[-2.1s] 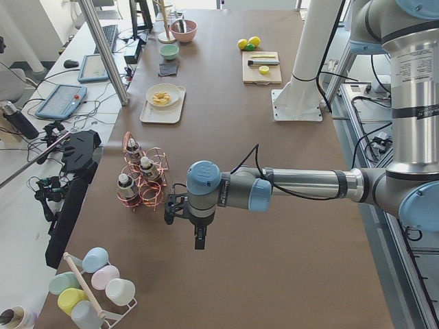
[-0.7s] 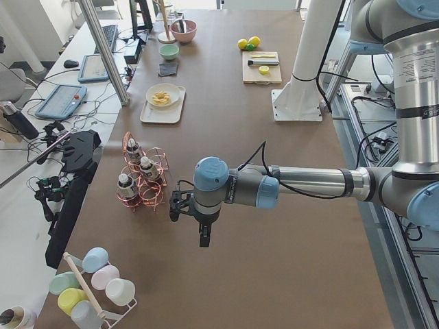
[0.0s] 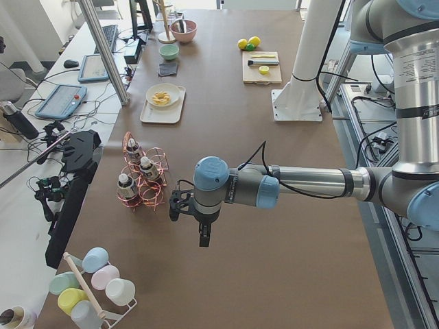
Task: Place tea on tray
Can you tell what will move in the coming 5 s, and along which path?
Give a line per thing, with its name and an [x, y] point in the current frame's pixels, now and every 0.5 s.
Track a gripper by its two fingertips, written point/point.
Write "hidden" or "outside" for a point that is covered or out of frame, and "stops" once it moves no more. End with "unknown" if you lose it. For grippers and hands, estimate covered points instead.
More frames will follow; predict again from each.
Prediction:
robot's left gripper: [203, 242]/[205, 217] [203, 243]/[204, 218] [198, 238]/[201, 213] [193, 236]/[197, 210] [179, 216]/[186, 191] [167, 186]/[179, 166] [156, 163]/[166, 145] [144, 164]/[153, 147] [145, 164]/[153, 148] [146, 165]/[153, 149] [140, 168]/[148, 152]

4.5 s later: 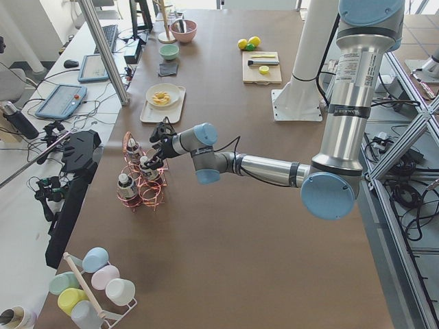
tea bottle with white cap: [151, 173] [151, 173] [151, 173] [151, 173] [151, 172] [150, 169] [152, 159] [157, 140] [162, 122] [179, 103] [202, 85]
robot's left gripper: [146, 165]/[153, 149] [141, 167]/[149, 151] [139, 169]/[147, 155] [140, 168]/[147, 155] [140, 165]/[144, 157] [141, 162]/[144, 156] [136, 156]/[139, 150] [134, 141]/[137, 134] [141, 113]/[145, 107] [164, 77]/[169, 72] [194, 69]/[198, 65]

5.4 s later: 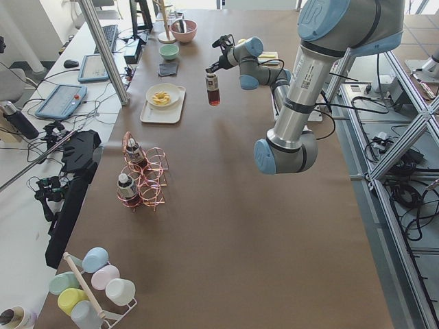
robot's left gripper: [207, 72]/[211, 70] [215, 75]/[218, 72] [215, 74]/[219, 72] [214, 75]/[218, 72] [213, 76]/[217, 73] [212, 76]/[221, 70] [212, 67]/[223, 58] [196, 87]/[206, 76] [181, 117]/[192, 101] [174, 155]/[187, 138] [170, 183]/[184, 164]
robot's right gripper: [222, 6]/[221, 0] [222, 6]/[221, 0] [222, 6]/[221, 0] [222, 6]/[221, 0] [222, 6]/[221, 0] [222, 6]/[221, 0] [222, 6]/[221, 0] [222, 6]/[221, 0] [217, 5]/outside [205, 13]/[200, 7] [206, 30]/[198, 26]

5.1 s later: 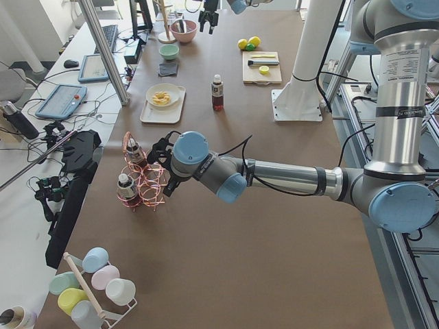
robot's left gripper: [170, 189]/[184, 169] [182, 240]/[192, 216] [193, 250]/[199, 225] [201, 248]/[207, 224] [206, 253]/[214, 229] stops
robot's right gripper: [209, 35]/[200, 32] [220, 54]/[209, 52] [223, 62]/[213, 59] [227, 67]/[216, 64] [228, 78]/[217, 72] [223, 80]/[214, 73] [222, 82]/[213, 75] [219, 82]/[211, 75] [218, 82]/[211, 76] stops

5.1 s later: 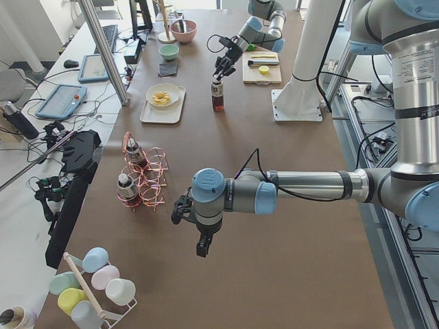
tea bottle with white cap: [217, 95] [206, 92] [195, 89] [181, 94] [166, 99] [160, 102] stops
robot's right gripper: [215, 82]/[212, 79] [212, 78]/[209, 75] [194, 73]/[191, 70] [163, 80]/[161, 76] [152, 86]/[151, 82] [151, 88]/[151, 84] [152, 89]/[152, 85] [153, 90]/[152, 86] [154, 91]/[153, 83] [152, 86]/[150, 76] [155, 69]/[152, 61]

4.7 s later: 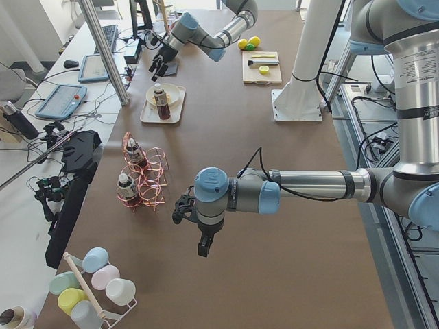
robot's left gripper: [206, 252]/[214, 227] [205, 250]/[214, 226] [215, 252]/[222, 227] [216, 248]/[223, 223] stops
robot's right gripper: [151, 80]/[149, 71] [161, 56]/[160, 49] [179, 28]/[179, 22] [205, 16]/[205, 9] [220, 7]/outside [221, 6]/outside [223, 8]/[222, 3] stops

